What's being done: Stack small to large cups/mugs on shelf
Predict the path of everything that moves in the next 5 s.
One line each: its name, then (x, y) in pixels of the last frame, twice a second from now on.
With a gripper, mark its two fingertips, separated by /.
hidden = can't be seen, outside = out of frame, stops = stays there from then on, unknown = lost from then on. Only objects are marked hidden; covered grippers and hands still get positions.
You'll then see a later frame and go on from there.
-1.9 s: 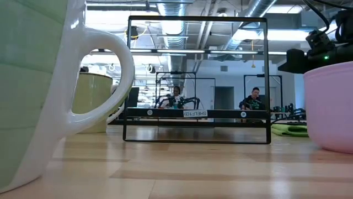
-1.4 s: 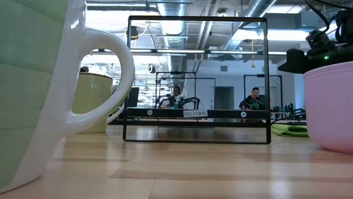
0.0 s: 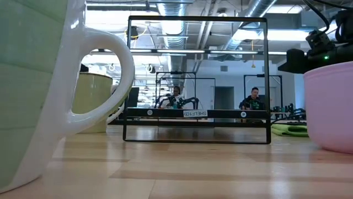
left gripper: (76, 71)/(88, 70) (77, 67)/(92, 66) (70, 63)/(90, 61) (58, 61)/(80, 58) (59, 63)/(82, 60) (63, 71)/(90, 70) (59, 80)/(86, 79) (57, 82)/(83, 81) (56, 84)/(82, 82) (58, 87)/(81, 84) (62, 90)/(83, 87)

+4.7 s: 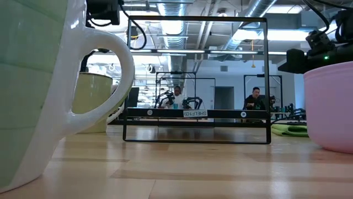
left gripper: (60, 88)/(82, 86) (64, 91)/(83, 88) (66, 92)/(84, 88) (70, 91)/(88, 88) (72, 90)/(89, 88) (70, 91)/(87, 89) (69, 92)/(85, 89) (68, 92)/(84, 89) (68, 92)/(84, 89) (69, 93)/(83, 90) (74, 93)/(82, 91)

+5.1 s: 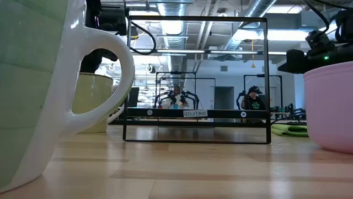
yellow mug with white handle: (94, 102) (97, 102) (100, 102) (111, 94) (134, 75) (162, 61) (179, 78) (184, 84) (186, 87) (183, 88) (181, 89)
left gripper: (76, 93)/(82, 91) (79, 92)/(84, 90) (82, 91)/(87, 90) (93, 83)/(98, 82) (117, 64)/(122, 63) (145, 52)/(149, 51) (163, 69)/(168, 68) (165, 75)/(170, 75) (167, 78)/(172, 77) stops

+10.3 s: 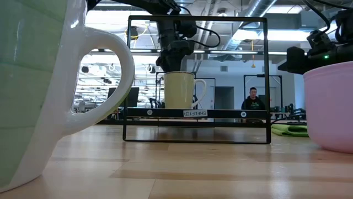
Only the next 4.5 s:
left gripper: (165, 81)/(175, 80) (159, 58)/(169, 59) (153, 35)/(163, 38) (147, 13)/(156, 18) (139, 0)/(149, 5) outside outside outside (79, 27)/(92, 26) (80, 30)/(94, 28)

